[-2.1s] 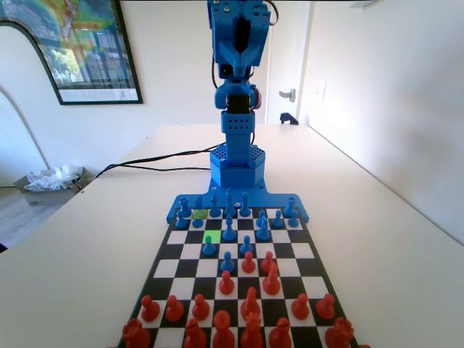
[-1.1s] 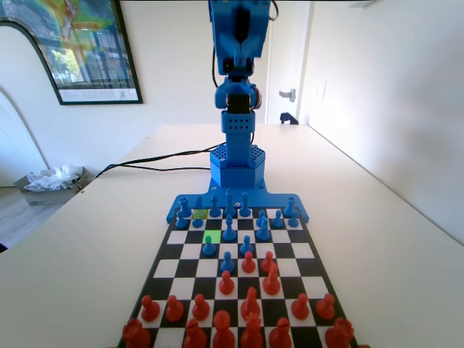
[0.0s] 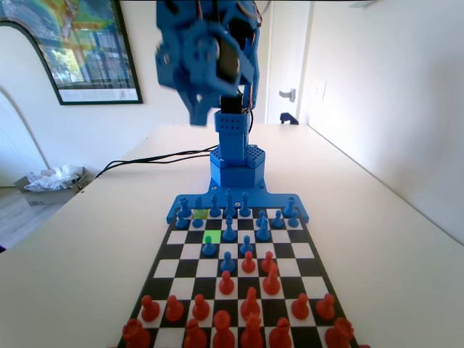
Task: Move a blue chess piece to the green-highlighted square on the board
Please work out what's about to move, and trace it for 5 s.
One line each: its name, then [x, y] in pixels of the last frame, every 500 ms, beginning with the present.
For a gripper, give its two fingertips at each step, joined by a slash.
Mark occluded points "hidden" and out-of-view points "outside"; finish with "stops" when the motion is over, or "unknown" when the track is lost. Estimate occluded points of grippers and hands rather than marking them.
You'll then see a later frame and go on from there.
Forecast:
gripper: [195, 156]/[195, 156] [199, 178]/[199, 178] [194, 189]/[194, 189] [193, 199]/[193, 199] [190, 205]/[190, 205] [191, 205]/[191, 205] [191, 208]/[191, 208] [193, 211]/[193, 211] [197, 208]/[197, 208] [200, 205]/[201, 205] [197, 212]/[207, 214]

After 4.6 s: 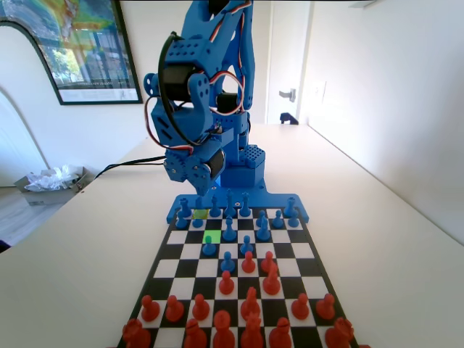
blue chess knight: [199, 207] [199, 207] [199, 207] [199, 207] [199, 207] [199, 207] [200, 206] [201, 201] [203, 198] [207, 207] [211, 220]
gripper: [201, 205]/[201, 205] [195, 212]/[205, 215] [194, 215]/[202, 217] [194, 217]/[201, 218] [195, 218]/[201, 220] [196, 217]/[198, 218] [195, 218]/[197, 218] [199, 210]/[200, 211] [198, 206]/[199, 206] [207, 218]/[208, 219] [207, 232]/[208, 233]

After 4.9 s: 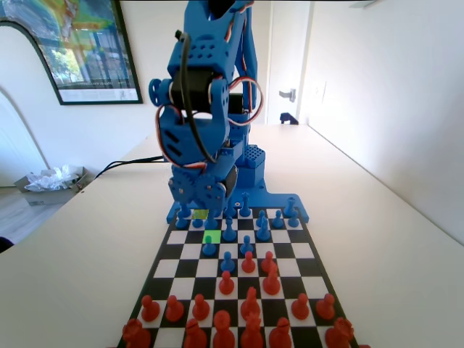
blue chess knight: [211, 219] [213, 225] [213, 227] stops
gripper: [207, 229]/[208, 230] [209, 235]/[211, 236] [206, 239]/[208, 239] [206, 240]/[208, 241] [206, 241]/[208, 241] [207, 242]/[216, 244] [199, 238]/[209, 241] [192, 216]/[192, 216] [208, 141]/[208, 141] [220, 102]/[220, 102] [228, 111]/[228, 111]

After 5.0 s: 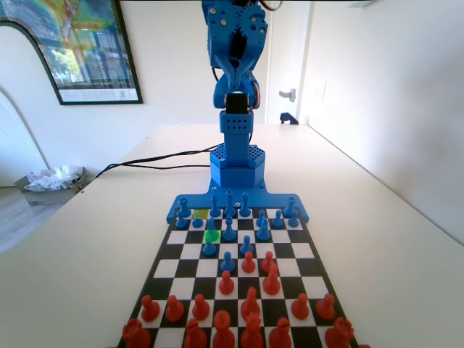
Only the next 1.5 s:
gripper: [228, 111]/[228, 111] [231, 100]/[232, 100] [234, 90]/[234, 90] [234, 88]/[234, 88]

